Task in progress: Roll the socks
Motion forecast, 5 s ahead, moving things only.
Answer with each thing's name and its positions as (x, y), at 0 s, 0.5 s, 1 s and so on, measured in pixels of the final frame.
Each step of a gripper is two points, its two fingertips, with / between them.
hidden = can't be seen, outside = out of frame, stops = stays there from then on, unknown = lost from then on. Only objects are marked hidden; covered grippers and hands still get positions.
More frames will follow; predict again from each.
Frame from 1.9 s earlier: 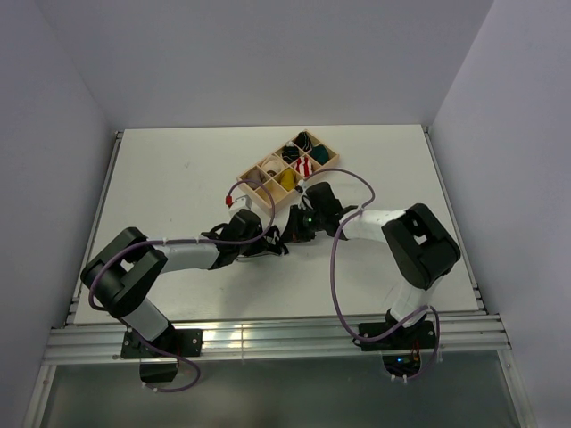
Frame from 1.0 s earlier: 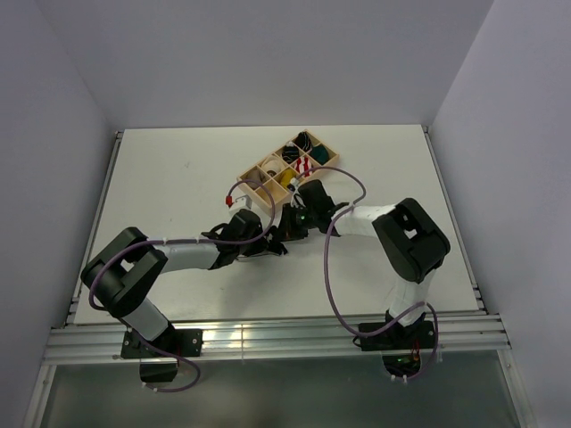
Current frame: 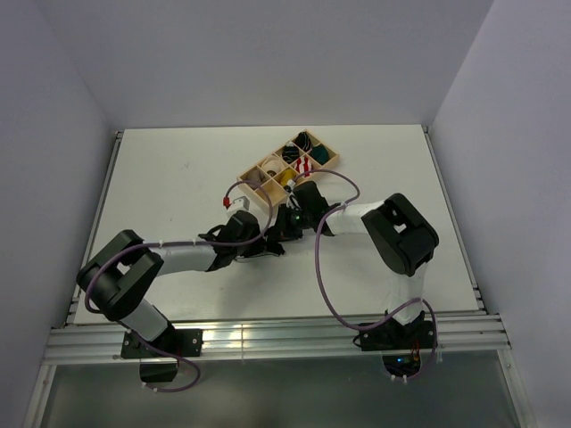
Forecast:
robot's right gripper: (268, 240)/(269, 241) (267, 240)/(267, 240) (266, 240)/(267, 240) (266, 240)/(267, 240) (266, 241)/(267, 241) (266, 241)/(267, 241) (266, 237)/(270, 238) (281, 242)/(286, 244) (277, 244)/(278, 244) stops

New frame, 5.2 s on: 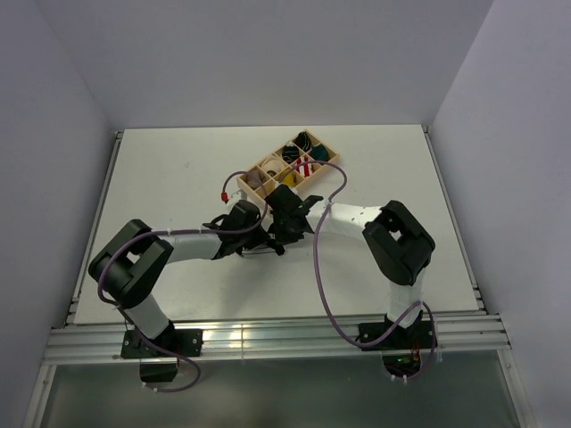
white striped socks with black ends: (253, 244) (253, 243) (250, 244) (248, 246) (247, 246) (247, 246) (247, 246) (247, 246) (240, 250) (235, 252) (234, 252)
robot's left gripper: (267, 238)/(269, 237) (270, 236)/(272, 235) (266, 240)/(267, 240) (247, 244)/(257, 242) (251, 253)/(268, 257) (264, 250)/(276, 254) (261, 252)/(264, 252) (260, 253)/(261, 253) (251, 257)/(252, 257) stops
robot's right gripper: (281, 244)/(281, 244) (277, 244)/(279, 244) (275, 247)/(275, 247) (267, 248)/(268, 248) (265, 251)/(265, 251) (264, 250)/(265, 250) (264, 250)/(264, 250) (260, 245)/(265, 247) (259, 232)/(264, 234) (255, 243)/(260, 245) (249, 249)/(254, 250)

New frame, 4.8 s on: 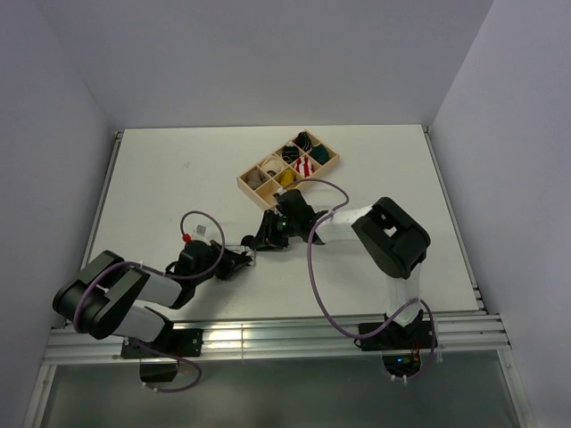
white striped socks with black ends: (234, 252) (234, 252) (240, 250) hidden hidden (250, 248) (251, 248) (248, 247) (241, 254) stops
robot's left gripper: (250, 259)/(250, 259) (250, 259)/(250, 259) (242, 256)/(252, 246) (253, 252)/(268, 252) (262, 249)/(274, 251) (263, 252)/(274, 254) (265, 249)/(268, 250) (262, 246)/(262, 246) (251, 254)/(252, 254) (248, 258)/(248, 258) (239, 265)/(245, 254)
robot's right gripper: (251, 247)/(256, 249) (251, 250)/(251, 250) (260, 247)/(260, 247) (268, 242)/(268, 242) (270, 246)/(270, 246) (269, 248)/(269, 248) (269, 246)/(269, 246) (266, 234)/(274, 238) (258, 234)/(267, 237) (248, 254)/(257, 256) (252, 256)/(252, 256)

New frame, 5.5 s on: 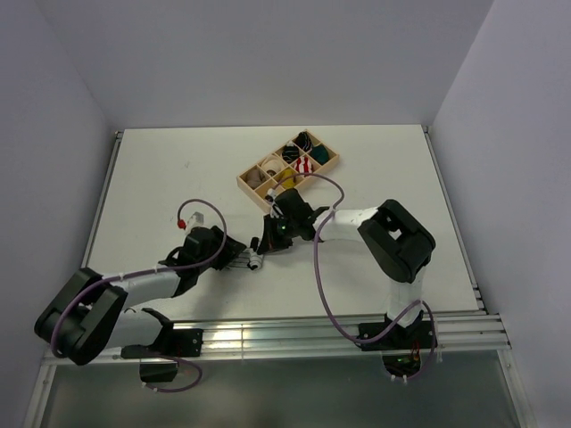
white striped socks with black ends: (243, 256) hidden (251, 247) (251, 247) (251, 247) (255, 244) (256, 245) (247, 247) (244, 248) (245, 249) (253, 248)
robot's left gripper: (235, 253)/(243, 246) (243, 246)/(258, 243) (261, 250)/(275, 250) (259, 251)/(270, 250) (261, 252)/(264, 252) (269, 247)/(270, 247) (260, 251)/(261, 251) (247, 251)/(248, 250) (247, 252)/(248, 252) (247, 252)/(248, 251) (242, 244)/(253, 238)
robot's right gripper: (260, 252)/(260, 252) (268, 242)/(268, 242) (266, 246)/(266, 246) (265, 247)/(265, 247) (266, 247)/(266, 247) (276, 244)/(276, 244) (279, 229)/(287, 233) (267, 239)/(277, 242) (252, 246)/(261, 249) (252, 245)/(252, 245) (263, 241)/(263, 241)

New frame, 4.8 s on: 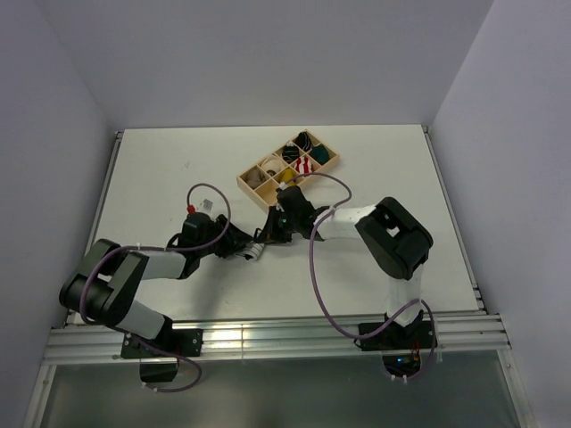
robot's left gripper: (243, 244)/(251, 238) (253, 244)/(268, 246) (261, 252)/(272, 255) (267, 253)/(268, 253) (256, 250)/(256, 249) (257, 252)/(257, 252) (258, 252)/(259, 252) (245, 254)/(259, 250) (255, 247)/(271, 248) (261, 253)/(263, 253) (257, 256)/(257, 256)
robot's right gripper: (260, 241)/(260, 241) (269, 242)/(270, 242) (271, 244)/(271, 244) (271, 243)/(275, 244) (272, 231)/(282, 236) (260, 241)/(270, 246) (259, 242)/(261, 243) (261, 239)/(263, 240) (262, 244)/(265, 244) (261, 244)/(264, 245) (262, 243)/(269, 246)

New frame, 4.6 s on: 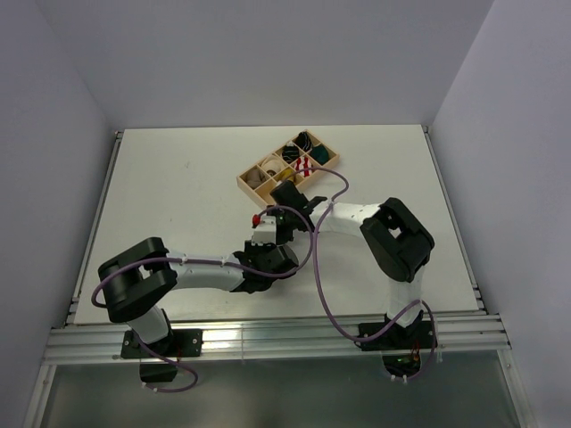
white striped socks with black ends: hidden hidden hidden (251, 257) (255, 252) hidden hidden hidden hidden (253, 163) (260, 165)
robot's left gripper: (262, 253)/(262, 253) (251, 256)/(251, 256) (250, 260)/(250, 260) (252, 261)/(252, 260) (253, 256)/(262, 249) (245, 249)/(263, 247) (254, 250)/(272, 252) (260, 255)/(261, 255) (253, 254)/(256, 254) (246, 209)/(249, 209) (260, 171)/(263, 171)
robot's right gripper: (261, 244)/(264, 245) (261, 239)/(270, 242) (252, 242)/(261, 246) (252, 247)/(254, 247) (259, 242)/(259, 242) (265, 240)/(265, 240) (265, 243)/(265, 243) (264, 243)/(264, 243) (274, 222)/(287, 227) (319, 213)/(332, 219) (324, 218)/(336, 223)

